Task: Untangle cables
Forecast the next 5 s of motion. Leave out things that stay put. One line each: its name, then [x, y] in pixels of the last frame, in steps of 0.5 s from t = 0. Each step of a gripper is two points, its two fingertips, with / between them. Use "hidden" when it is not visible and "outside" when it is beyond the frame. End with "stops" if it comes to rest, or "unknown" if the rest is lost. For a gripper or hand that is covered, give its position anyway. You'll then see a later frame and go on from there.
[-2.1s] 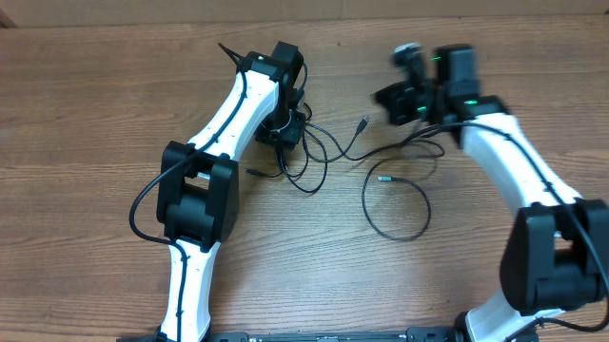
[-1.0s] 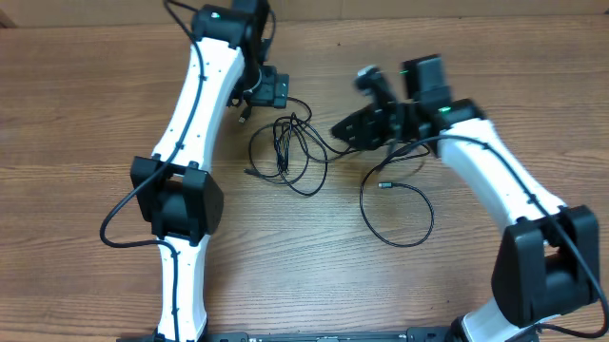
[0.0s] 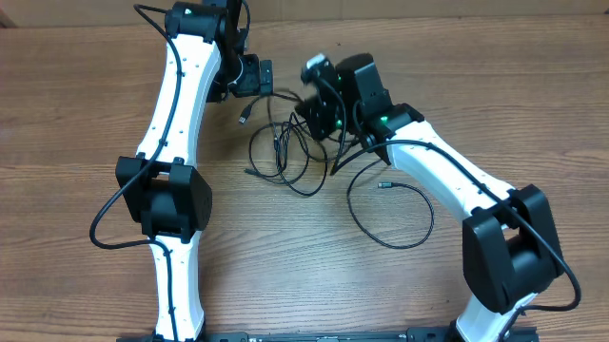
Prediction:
black cable with silver plug: [360, 171] [362, 161] [411, 173] [421, 223] [428, 249] [428, 249] [430, 249] [433, 247] [435, 243] [435, 240] [437, 231]
robot's left gripper: [224, 100]/[268, 94] [201, 103]/[245, 93] [201, 103]/[245, 94] [202, 103]/[246, 94] [202, 103]/[246, 94] [202, 101]/[246, 92] stops
robot's right gripper: [300, 107]/[300, 107] [320, 70]/[320, 70] [434, 107]/[434, 107] [420, 179]/[420, 179] [399, 185]/[425, 195] [429, 187]/[465, 227] [416, 204]/[437, 246] [420, 196]/[446, 235] [443, 177]/[471, 215] [409, 173]/[449, 202] [419, 211]/[454, 243]

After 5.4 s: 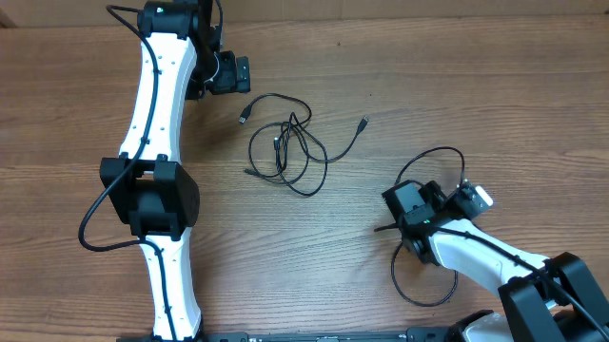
black cable with silver plug: [438, 224] [441, 191] [442, 186] [442, 186] [444, 184] [471, 159] [522, 113] [573, 83] [576, 83] [568, 109] [563, 114]
robot's right gripper: [441, 193]/[470, 229] [446, 165]/[446, 165] [466, 109]/[480, 113] [405, 164]/[449, 178] [425, 151]/[467, 167] [444, 158]/[444, 158] [515, 84]/[515, 84] outside outside [592, 70]/outside [549, 56]/[575, 87]

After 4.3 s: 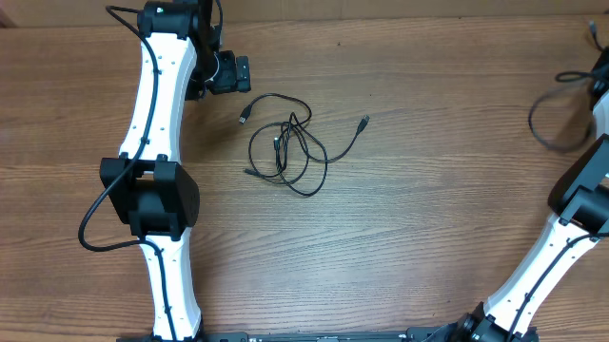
robot's left gripper: [203, 98]/[247, 90] [203, 96]/[247, 88] [203, 97]/[247, 89] [203, 98]/[247, 90] [204, 98]/[248, 90] [239, 108]/[281, 108] [241, 81]/[294, 90] [241, 126]/[290, 131] [273, 132]/[295, 128] [273, 130]/[285, 122] [288, 130]/[293, 127]
robot's right gripper: outside [566, 74]/[604, 97] [545, 40]/[558, 75] [585, 43]/[580, 85] [539, 59]/[550, 98] [499, 49]/[529, 86] [510, 58]/[543, 98] [507, 68]/[541, 108] [476, 67]/[515, 102] stops

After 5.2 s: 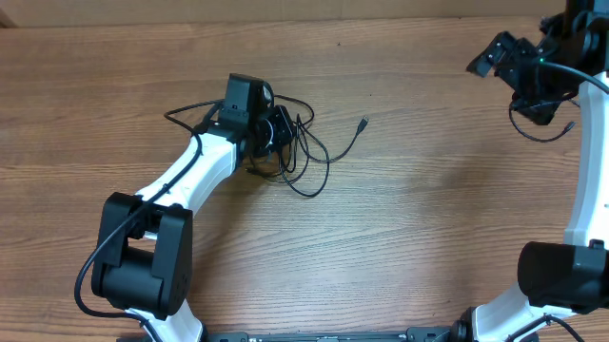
long black USB cable: [306, 157] [300, 144] [295, 135] [289, 131] [268, 124] [242, 122] [235, 115] [235, 111] [239, 110] [246, 108] [256, 104]
short black USB cable: [281, 136] [278, 130] [275, 126] [271, 124] [257, 119] [242, 115] [241, 111] [241, 108] [244, 109] [249, 110] [264, 112]
robot's left gripper: [295, 130]/[296, 130] [290, 112]/[290, 112] [289, 93]/[289, 93] [288, 87]/[288, 87] [264, 78]/[264, 78] [219, 72]/[219, 72] [220, 58]/[220, 58] [221, 56]/[221, 56] [221, 54]/[221, 53] [231, 52]/[231, 52] [242, 39]/[243, 39]
robot's right gripper: [470, 72]/[511, 105] [394, 100]/[428, 125] [310, 118]/[340, 133] [303, 115]/[329, 134] [280, 118]/[309, 134] [408, 70]/[451, 92] [436, 71]/[468, 98] [296, 114]/[329, 131] [242, 125]/[269, 143] [238, 111]/[255, 139] [254, 126]/[256, 129]

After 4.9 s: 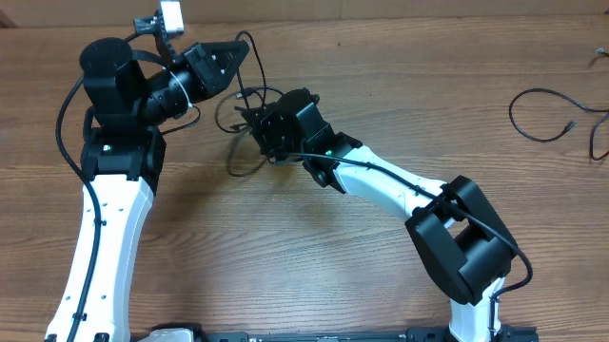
long black USB cable: [251, 106] [276, 93] [299, 97] [293, 140] [290, 158] [290, 160] [290, 159] [289, 159] [287, 156] [271, 142] [274, 143]
short black USB cable: [253, 110] [309, 121] [354, 128] [346, 159] [340, 178] [338, 182] [337, 179] [335, 174] [330, 163] [305, 104] [296, 75]
robot's left gripper: [245, 45]/[245, 45] [195, 30]/[195, 30] [182, 42]/[182, 42] [193, 76]/[208, 65] [228, 107]/[255, 93] [228, 116]/[259, 105] [223, 118]/[257, 105] [221, 118]/[256, 106] [219, 122]/[256, 109] [221, 125]/[261, 111] [234, 123]/[276, 113]
robot's right gripper: [248, 116]/[254, 128] [324, 142]/[329, 145] [391, 150]/[391, 151] [362, 110]/[367, 112] [363, 124]/[384, 132] [298, 153]/[319, 159] [292, 167]/[310, 174] [298, 164]/[315, 171] [290, 158]/[290, 158] [299, 54]/[299, 54] [298, 48]/[298, 48]

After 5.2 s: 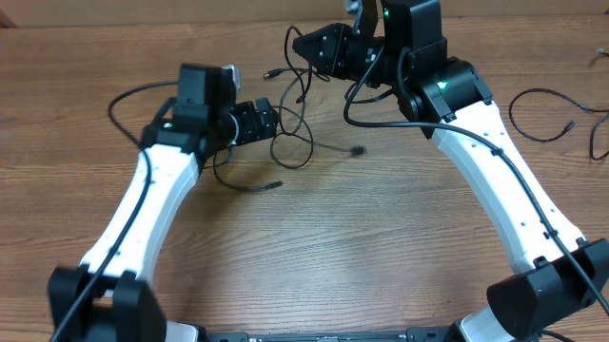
long black USB cable: [281, 148] [290, 150] [295, 150] [299, 150] [301, 150] [293, 149] [290, 149] [290, 149] [315, 124] [385, 62] [441, 44]
short black USB cable: [298, 73] [308, 79] [304, 83] [299, 87] [293, 87] [284, 72] [284, 55] [283, 55] [274, 54] [259, 52] [249, 82]
robot's left gripper: [241, 128]/[278, 118] [281, 127]/[307, 118] [300, 128]/[324, 119] [314, 121]/[314, 121] [277, 97]/[277, 97] [279, 60]/[279, 60] [280, 40]/[280, 40] [278, 40]/[278, 40] [271, 41]/[271, 41] [221, 43]/[221, 43] [201, 69]/[202, 69]
robot's right gripper: [299, 47]/[299, 47] [304, 48]/[304, 48] [305, 47]/[305, 47] [315, 65]/[315, 65] [372, 85]/[407, 100] [321, 113]/[362, 111] [299, 130]/[330, 113] [297, 149]/[313, 137] [319, 157]/[319, 157] [452, 67]/[452, 67] [569, 29]/[569, 29]

